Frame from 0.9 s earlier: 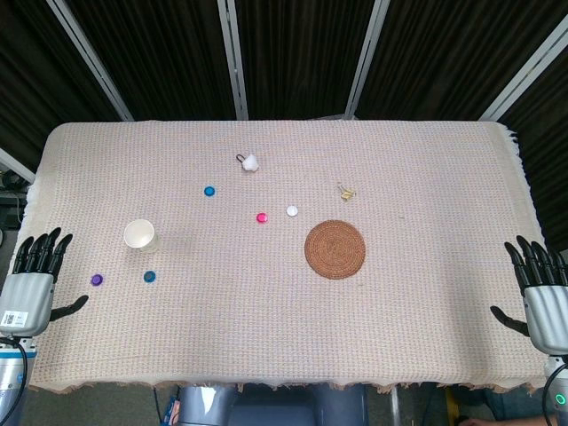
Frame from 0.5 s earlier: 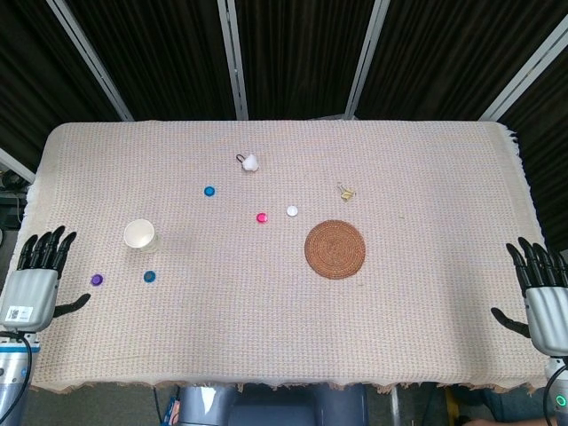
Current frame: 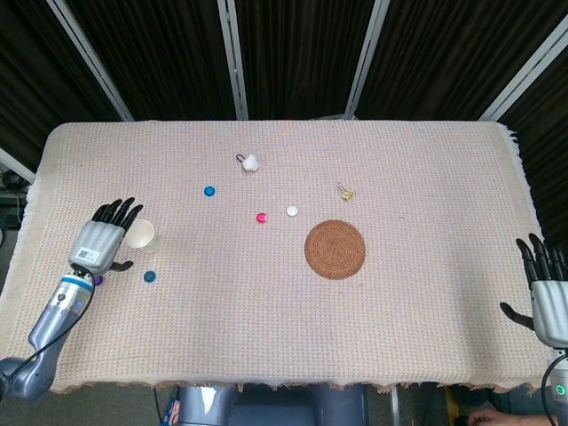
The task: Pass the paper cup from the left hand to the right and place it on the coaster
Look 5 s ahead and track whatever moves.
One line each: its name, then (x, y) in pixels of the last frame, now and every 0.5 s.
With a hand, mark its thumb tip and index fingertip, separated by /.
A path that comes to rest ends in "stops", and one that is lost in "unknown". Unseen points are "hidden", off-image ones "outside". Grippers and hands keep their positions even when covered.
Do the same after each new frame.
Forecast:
white paper cup: (141, 236) (142, 239) (162, 239) (215, 257) (240, 259) (243, 258) (243, 258) (243, 258) (243, 258) (241, 261) (281, 232)
left robot hand: (132, 264)/(142, 206) (138, 254)/(143, 217) (160, 251)/(162, 221) (211, 268)/(218, 240) (226, 270)/(246, 223) (154, 251)/(157, 188) (77, 271)/(52, 206) (72, 268)/(46, 204) (70, 267)/(44, 202) (72, 266)/(48, 202) (77, 270)/(56, 205)
right robot hand: (501, 304)/(517, 240) (505, 302)/(523, 238) (507, 300)/(527, 236) (511, 299)/(531, 235) (512, 299)/(534, 234) (483, 298)/(495, 233) (385, 292)/(364, 232) (314, 288)/(280, 238) (262, 281)/(225, 238) (253, 271)/(235, 243) (290, 242)/(277, 213)

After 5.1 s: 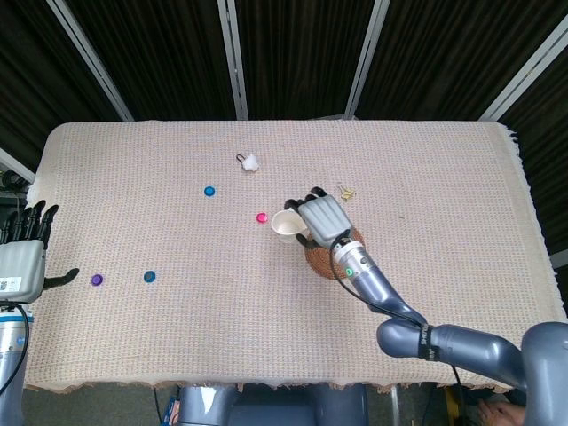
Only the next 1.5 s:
white paper cup: (288, 226) (341, 245) (347, 242) (349, 243)
left robot hand: (78, 271)/(58, 206) (83, 272)/(64, 209) (83, 272)/(65, 209) (86, 275)/(69, 210)
right robot hand: (297, 236)/(286, 207) (349, 255)/(339, 226) (350, 262)/(335, 207) (378, 260)/(369, 199)

